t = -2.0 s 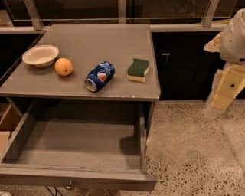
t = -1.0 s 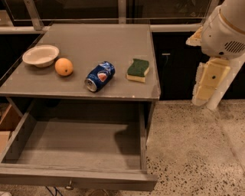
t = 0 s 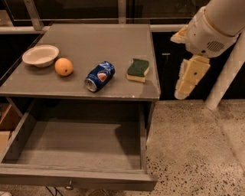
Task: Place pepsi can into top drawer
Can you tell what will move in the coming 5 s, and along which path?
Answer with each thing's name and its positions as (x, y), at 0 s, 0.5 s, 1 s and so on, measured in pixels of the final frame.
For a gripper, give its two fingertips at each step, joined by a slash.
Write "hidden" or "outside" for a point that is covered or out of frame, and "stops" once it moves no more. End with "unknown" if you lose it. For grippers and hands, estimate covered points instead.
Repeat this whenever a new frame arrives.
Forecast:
robot gripper: (171, 39)/(179, 98) (156, 34)/(162, 90) (150, 33)/(155, 87) (149, 33)/(152, 86) (147, 32)/(149, 84) (147, 31)/(148, 83) (143, 31)/(145, 82) (132, 27)/(137, 78) (127, 26)/(134, 76) (121, 25)/(131, 75) (108, 23)/(122, 73)

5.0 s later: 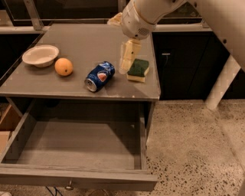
blue pepsi can: (100, 77) (100, 77) (100, 77) (100, 77) (100, 77) (100, 77) (100, 77) (100, 77) (100, 77) (95, 73) (92, 72)
robot gripper: (108, 23)/(122, 73) (105, 24)/(120, 74) (96, 29)/(114, 80) (97, 31)/(115, 80) (93, 36)/(115, 82) (91, 37)/(115, 82) (90, 38)/(114, 83) (87, 50)/(110, 89) (88, 56)/(106, 87) (90, 63)/(98, 78) (90, 64)/(95, 72)

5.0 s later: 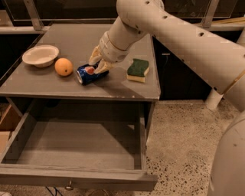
robot gripper: (90, 64)/(95, 72) (92, 64)/(97, 70) (100, 62)/(101, 65) (100, 59)/(102, 62) (101, 58)/(103, 60) (99, 52)/(107, 65) (94, 31)/(118, 78) (89, 29)/(115, 76) (84, 28)/(113, 73) (80, 28)/(110, 72) (77, 35)/(108, 76)

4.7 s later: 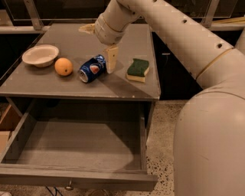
blue pepsi can: (93, 69) (93, 68) (92, 68) (91, 68) (89, 66) (89, 66) (90, 65) (95, 61) (99, 56) (102, 55) (104, 60)
robot gripper: (79, 29)/(110, 72) (76, 38)/(107, 78) (74, 42)/(106, 81) (75, 47)/(102, 80) (80, 58)/(92, 74) (79, 58)/(91, 73) (81, 56)/(92, 72) (85, 52)/(96, 68) (89, 47)/(101, 63) (92, 46)/(103, 61) (93, 51)/(105, 67)

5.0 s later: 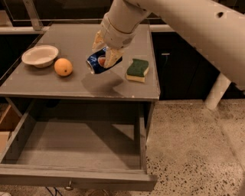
blue pepsi can: (104, 60) (104, 68) (104, 71) (104, 77) (104, 91) (104, 100) (99, 109) (94, 120) (91, 129) (90, 134) (87, 137)
robot gripper: (93, 51)/(105, 67) (92, 57)/(105, 77) (92, 60)/(105, 81) (92, 65)/(105, 86) (93, 79)/(106, 101) (93, 88)/(105, 110) (89, 96)/(101, 117) (85, 109)/(96, 128) (83, 118)/(93, 137) (81, 124)/(91, 142) (80, 126)/(90, 144)

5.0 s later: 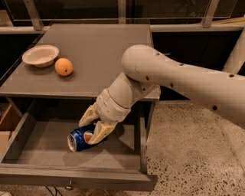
blue pepsi can: (87, 137) (83, 139) (81, 141) (81, 142) (82, 143) (82, 141) (85, 140) (88, 141) (90, 142) (88, 143) (86, 145)
robot gripper: (80, 126)/(90, 144) (76, 128)/(86, 145) (75, 131)/(84, 147) (75, 132)/(84, 148) (76, 132)/(84, 150) (77, 130)/(83, 149) (79, 129)/(83, 148) (83, 130)/(84, 148) (85, 131)/(85, 149) (84, 132)/(82, 150) (82, 134)/(80, 152)

